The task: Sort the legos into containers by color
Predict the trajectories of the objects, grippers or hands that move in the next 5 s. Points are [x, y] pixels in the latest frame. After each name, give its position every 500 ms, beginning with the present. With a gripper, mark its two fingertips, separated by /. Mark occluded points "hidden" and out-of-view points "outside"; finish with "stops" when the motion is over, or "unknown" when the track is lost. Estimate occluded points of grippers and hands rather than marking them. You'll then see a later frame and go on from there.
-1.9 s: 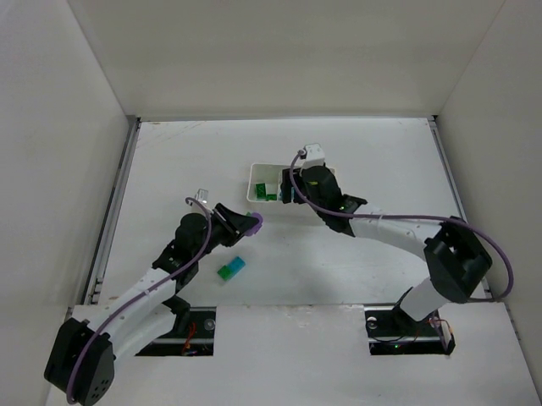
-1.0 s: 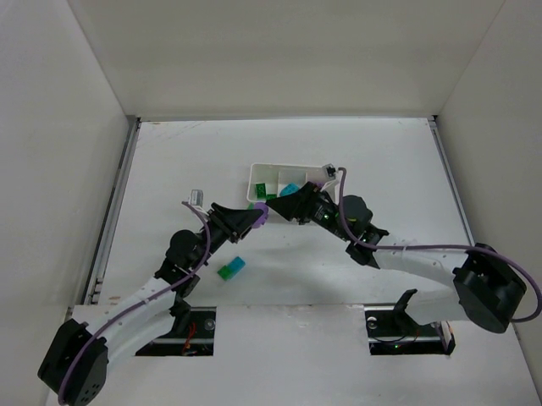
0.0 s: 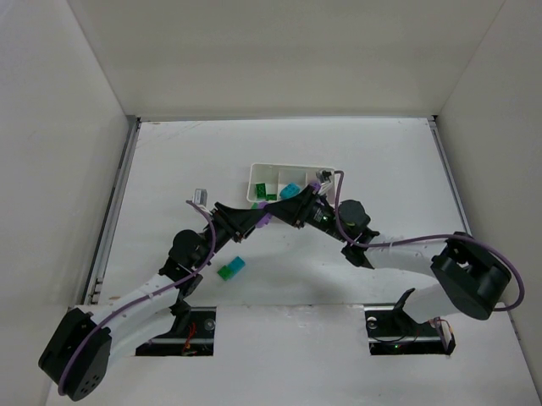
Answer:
purple rounded lego: [263, 215] [264, 216] [268, 214] [274, 212] [278, 214] [286, 220] [303, 206] [317, 188] [320, 192] stops
flat green lego: [255, 208] [256, 208] [259, 207] [266, 206] [270, 209] [265, 204] [259, 188] [260, 183] [259, 181] [261, 178] [266, 178]
robot's left gripper: [264, 212]/[265, 210] [265, 213]/[265, 211] [265, 215]/[266, 210] [262, 214]/[263, 210] [262, 214]/[263, 212] [258, 209]/[260, 206] [255, 196]/[258, 193] [249, 189]/[253, 186] [250, 190]/[255, 187] [256, 182]/[262, 179] [259, 182]/[267, 179]
robot's right gripper: [265, 207]/[267, 209] [267, 205]/[267, 207] [271, 204]/[271, 206] [281, 201]/[282, 203] [283, 202]/[284, 205] [292, 211]/[293, 213] [305, 198]/[309, 199] [328, 183]/[336, 185] [325, 178]/[333, 180] [324, 169]/[341, 173] [326, 194]/[333, 195]

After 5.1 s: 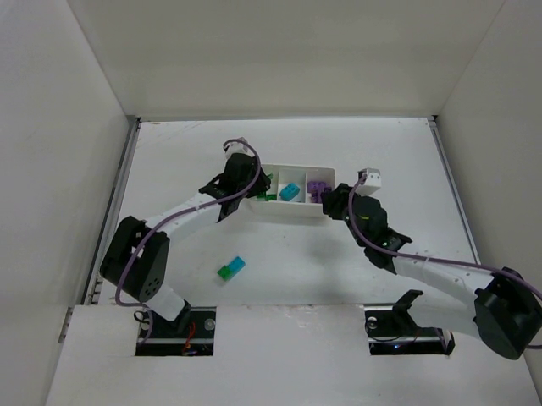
flat green lego: [268, 178] [266, 194] stops
green square lego: [224, 272] [224, 272] [224, 272] hidden hidden hidden hidden [248, 243] [252, 267] [255, 267] [260, 241]
robot's left gripper: [261, 183]/[269, 181] [254, 177]/[270, 173] [206, 206]/[219, 196] [195, 228]/[207, 217] [194, 228]/[206, 217] [195, 229]/[206, 219] [199, 230]/[211, 219] [236, 234]/[246, 226] [260, 256]/[268, 251] [266, 257]/[272, 254] [263, 248]/[266, 245]
robot's right gripper: [322, 192]/[332, 193] [293, 211]/[304, 208] [231, 274]/[245, 258] [221, 276]/[236, 260] [220, 277]/[233, 262] [222, 276]/[232, 265] [231, 269]/[238, 261] [245, 256]/[252, 249] [252, 270]/[257, 262] [256, 272]/[260, 264] [256, 268]/[261, 258]

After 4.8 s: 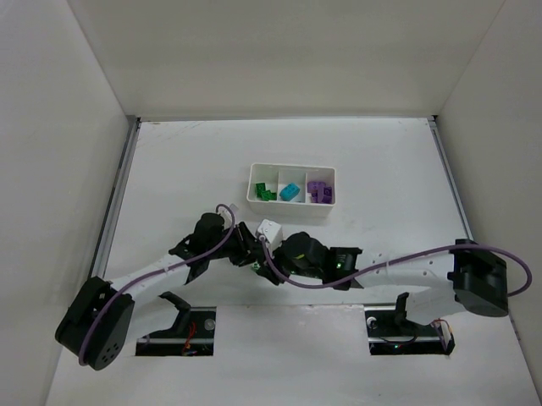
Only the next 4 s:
green square lego: [257, 267] [264, 214] [263, 192] [260, 193] hidden [260, 194] stops
teal rectangular lego: hidden [259, 249] [261, 242] [268, 226] [288, 193] [290, 184] stops
robot's left gripper: [265, 255]/[270, 251] [259, 240]/[262, 238] [253, 238]/[257, 235] [259, 224]/[264, 221] [286, 178]/[292, 177] [274, 172]/[302, 167] [209, 203]/[236, 192] [179, 246]/[203, 226] [186, 242]/[210, 223]
robot's right gripper: [256, 272]/[261, 263] [265, 232]/[272, 224] [261, 181]/[269, 177] [279, 180]/[290, 178] [339, 198]/[349, 200] [335, 196]/[352, 199] [333, 194]/[357, 201] [353, 192]/[376, 204] [353, 196]/[377, 208]

